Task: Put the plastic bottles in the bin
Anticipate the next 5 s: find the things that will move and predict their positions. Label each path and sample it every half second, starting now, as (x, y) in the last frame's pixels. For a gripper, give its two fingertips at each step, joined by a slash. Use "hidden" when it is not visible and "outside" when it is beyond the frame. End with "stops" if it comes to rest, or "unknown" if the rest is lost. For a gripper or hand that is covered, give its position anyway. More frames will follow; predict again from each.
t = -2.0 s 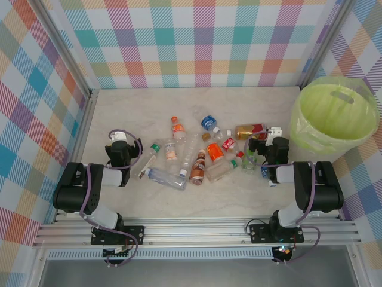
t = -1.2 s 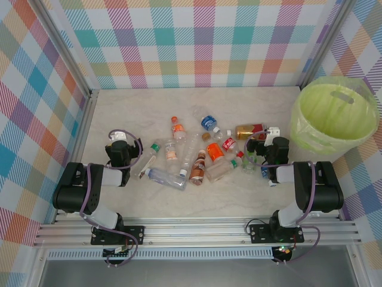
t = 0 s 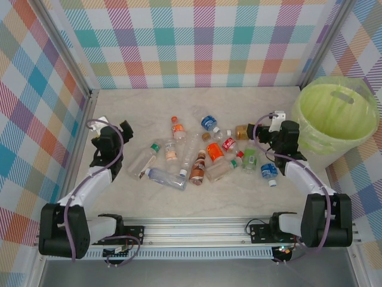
blue-label water bottle: (267, 166) (267, 166) (269, 166) (263, 155) (275, 103) (313, 85) hidden hidden hidden hidden hidden
robot's left gripper: (102, 135)/(122, 124) (111, 150)/(129, 137) (111, 152)/(128, 138) (110, 155)/(127, 141) (111, 158)/(128, 144) (112, 160)/(129, 146) (115, 159)/(132, 145) (118, 162)/(135, 149) (121, 159)/(138, 147) (134, 153)/(154, 150) (134, 161)/(154, 161)
robot's right gripper: (251, 124)/(271, 124) (257, 150)/(276, 156) (262, 161)/(277, 166) (258, 154)/(269, 157) (265, 100)/(277, 101) (323, 85)/(338, 90) (327, 105)/(342, 111) (316, 105)/(336, 114) (296, 94)/(319, 103) (261, 100)/(281, 106) (253, 101)/(272, 107)

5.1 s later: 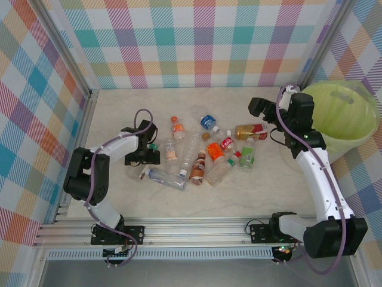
clear bottle with green neck band: (143, 161) (142, 160) (147, 143) (176, 137) (185, 138) (215, 130) (269, 116) (323, 101) hidden hidden hidden
robot's left gripper: (134, 163)/(154, 163) (137, 162)/(150, 162) (141, 145)/(153, 145) (177, 135)/(185, 140) (188, 136)/(193, 142) (172, 131)/(188, 136) (147, 145)/(165, 141) (140, 154)/(155, 143) (140, 166)/(156, 153) (142, 176)/(158, 162) (148, 182)/(161, 164)
robot's right gripper: (252, 101)/(271, 107) (250, 102)/(270, 107) (249, 101)/(267, 108) (202, 111)/(213, 108) (180, 120)/(185, 114) (198, 106)/(204, 102) (292, 72)/(305, 72) (340, 75)/(354, 80) (323, 105)/(335, 112) (319, 102)/(339, 117) (259, 91)/(280, 93)

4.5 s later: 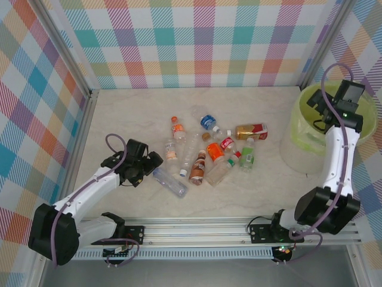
blue-tinted clear bottle: (169, 182) (169, 182) (169, 182) (168, 177) (169, 150) (175, 126) (189, 119) (223, 106) hidden hidden hidden
robot's left gripper: (142, 177)/(158, 162) (149, 182)/(161, 165) (156, 180)/(162, 168) (155, 169)/(161, 160) (156, 134)/(163, 128) (169, 115)/(176, 112) (165, 116)/(178, 109) (146, 127)/(161, 117) (142, 137)/(158, 126) (143, 140)/(159, 128) (147, 145)/(163, 134)
robot's right gripper: (317, 99)/(339, 113) (252, 94)/(272, 94) (215, 122)/(230, 118) (207, 117)/(223, 115) (188, 132)/(199, 125) (173, 147)/(182, 138) (177, 142)/(182, 138) (217, 120)/(226, 116) (284, 95)/(296, 96) (335, 101)/(348, 106) (339, 118)/(356, 127)

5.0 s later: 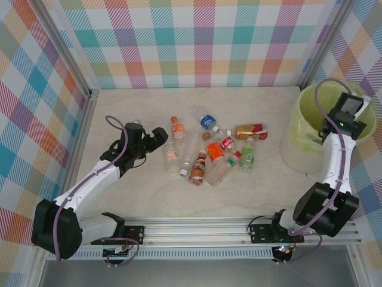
green-label bottle: (247, 155) (247, 155) (247, 155) (247, 155) (247, 155) (249, 154) (252, 136) (256, 117) hidden hidden hidden
robot's left gripper: (147, 145)/(163, 134) (150, 151)/(166, 140) (151, 157)/(167, 146) (150, 157)/(167, 146) (147, 158)/(164, 147) (151, 143)/(169, 134) (151, 146)/(169, 138) (149, 146)/(168, 138) (146, 146)/(165, 138) stops
robot's right gripper: (339, 118)/(356, 126) (328, 112)/(352, 124) (293, 98)/(315, 107) (251, 112)/(273, 116) (245, 148)/(262, 152) (243, 154)/(256, 159) (243, 139)/(254, 142) (261, 106)/(276, 108) (313, 87)/(331, 93) (314, 100)/(332, 106) (309, 97)/(331, 106)

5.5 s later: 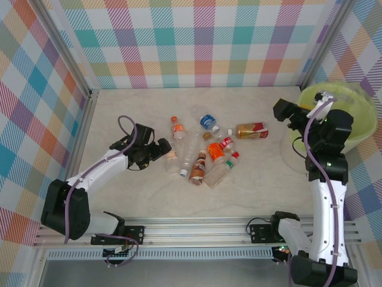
peach-label clear bottle: (171, 155) (172, 155) (172, 155) (171, 149) (182, 136) (191, 133) (201, 130) hidden hidden hidden hidden
robot's left gripper: (150, 160)/(167, 149) (161, 167)/(178, 161) (166, 165)/(179, 163) (165, 159)/(176, 157) (187, 142)/(194, 146) (194, 140)/(200, 145) (188, 138)/(200, 146) (179, 138)/(194, 143) (172, 140)/(189, 142) (168, 142)/(186, 142) (169, 146)/(187, 145)
robot's right gripper: (279, 99)/(299, 105) (246, 110)/(262, 110) (241, 112)/(257, 110) (233, 116)/(248, 111) (194, 123)/(205, 117) (184, 124)/(191, 120) (190, 123)/(196, 119) (239, 97)/(253, 92) (309, 72)/(329, 74) (334, 101)/(350, 105) (328, 104)/(353, 111)

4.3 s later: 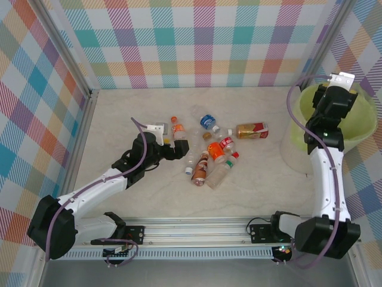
gold and red bottle: (250, 131) (250, 131) (250, 131) (250, 131) (250, 131) (250, 131) (250, 131) (250, 130) (252, 128) (246, 128) (248, 117)
robot's left gripper: (169, 141)/(187, 142) (168, 145)/(187, 145) (169, 151)/(187, 148) (171, 158)/(188, 150) (167, 160)/(183, 151) (166, 161)/(182, 152) (156, 168)/(170, 156) (146, 167)/(159, 154) (146, 169)/(159, 155) (146, 171)/(159, 157) (150, 168)/(164, 155)
robot's right gripper: (331, 86)/(348, 91) (329, 107)/(350, 112) (316, 100)/(343, 109) (278, 93)/(300, 98) (241, 113)/(262, 114) (246, 121)/(260, 137) (245, 120)/(248, 138) (251, 124)/(251, 139) (254, 126)/(254, 137) (248, 120)/(251, 132) (241, 112)/(249, 120)

